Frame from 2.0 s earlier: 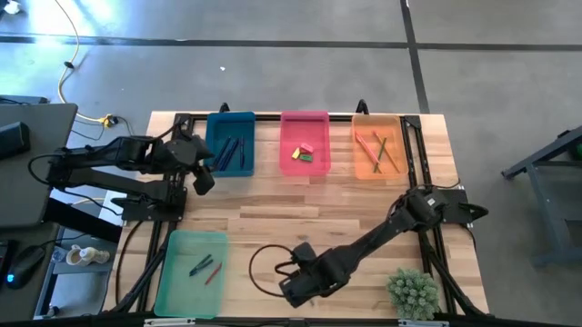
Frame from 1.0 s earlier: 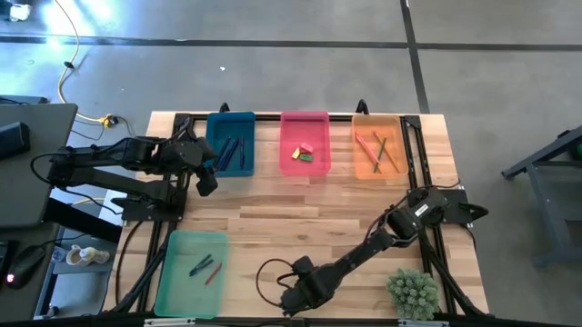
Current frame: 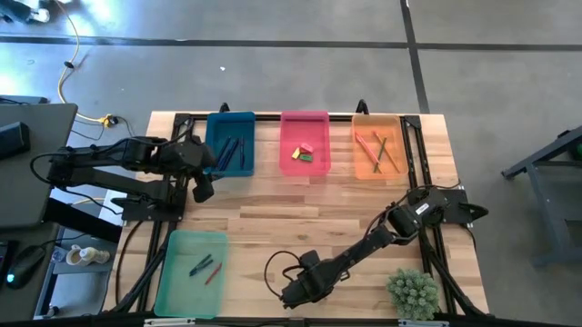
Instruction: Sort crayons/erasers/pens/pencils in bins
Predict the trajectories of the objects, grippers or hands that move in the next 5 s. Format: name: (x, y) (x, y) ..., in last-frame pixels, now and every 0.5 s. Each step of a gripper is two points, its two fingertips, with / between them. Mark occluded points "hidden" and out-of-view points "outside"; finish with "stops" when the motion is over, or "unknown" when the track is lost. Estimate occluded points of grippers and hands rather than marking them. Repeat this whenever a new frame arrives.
dark crayon: hidden hidden hidden hidden hidden (220, 204) hidden hidden hidden (216, 229) (205, 234)
robot's left gripper: (219, 166)/(222, 176) (219, 172)/(221, 182) (215, 169)/(216, 180) (203, 181)/(203, 191) (212, 195)/(210, 203) (227, 201)/(223, 209) (242, 205)/(237, 213) (248, 204)/(244, 210) (247, 208)/(246, 209) (235, 222)/(235, 223) (204, 243)/(204, 243)
robot's right gripper: (322, 285)/(322, 285) (316, 279)/(316, 279) (304, 259)/(304, 259) (289, 247)/(289, 247) (269, 234)/(269, 234) (255, 212)/(255, 212) (240, 199)/(240, 199) (240, 199)/(240, 199) (239, 200)/(241, 197) (252, 195)/(259, 186) (263, 195)/(270, 185)

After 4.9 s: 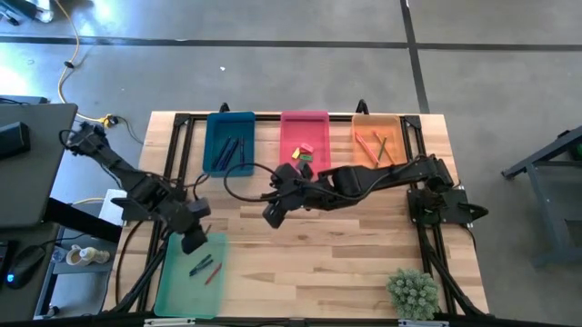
dark crayon: (205, 234) hidden (214, 258) stops
robot's left gripper: (208, 238)/(209, 239) (199, 253)/(200, 258) (220, 257)/(216, 266) (230, 212)/(230, 213) (218, 206)/(218, 206) (228, 202)/(228, 202) (230, 190)/(230, 190) stops
robot's right gripper: (264, 195)/(270, 186) (265, 191)/(271, 181) (266, 192)/(272, 182) (270, 169)/(277, 160) (292, 144)/(299, 135) (348, 132)/(353, 121) (390, 137)/(397, 126) (365, 185)/(365, 174) stops

